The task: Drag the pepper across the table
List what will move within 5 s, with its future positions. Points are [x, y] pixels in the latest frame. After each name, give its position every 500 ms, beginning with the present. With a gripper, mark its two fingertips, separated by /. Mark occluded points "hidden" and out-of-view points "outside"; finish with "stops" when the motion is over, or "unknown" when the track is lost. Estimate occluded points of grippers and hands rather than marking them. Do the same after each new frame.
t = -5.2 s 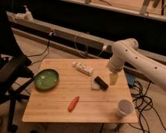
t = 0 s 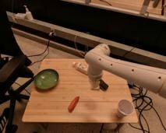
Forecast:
robot's right gripper: [93, 90]/[89, 81] [90, 90]/[86, 82] [88, 93]/[84, 85] [93, 102]/[83, 88] [85, 100]/[70, 91] [78, 100]/[68, 95] [78, 102]/[69, 97] [77, 104]/[68, 98] [82, 106]/[67, 97] [81, 110]/[68, 101] [78, 107]/[70, 102]

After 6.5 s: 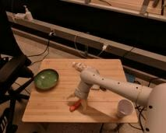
red pepper: [76, 106] [76, 106] [76, 106] [76, 106] [77, 106] [77, 107] [77, 107] [77, 107] [76, 107] [80, 107] [89, 107]
robot's right gripper: [83, 111]/[68, 100] [81, 111]/[71, 103] [77, 107]/[75, 106] [76, 106]/[75, 106] [77, 109]/[72, 105] [79, 110]/[74, 105] [81, 110]/[75, 106] [79, 110]/[74, 106] [79, 111]/[73, 107] [81, 109]/[80, 108] [89, 109]/[88, 109]

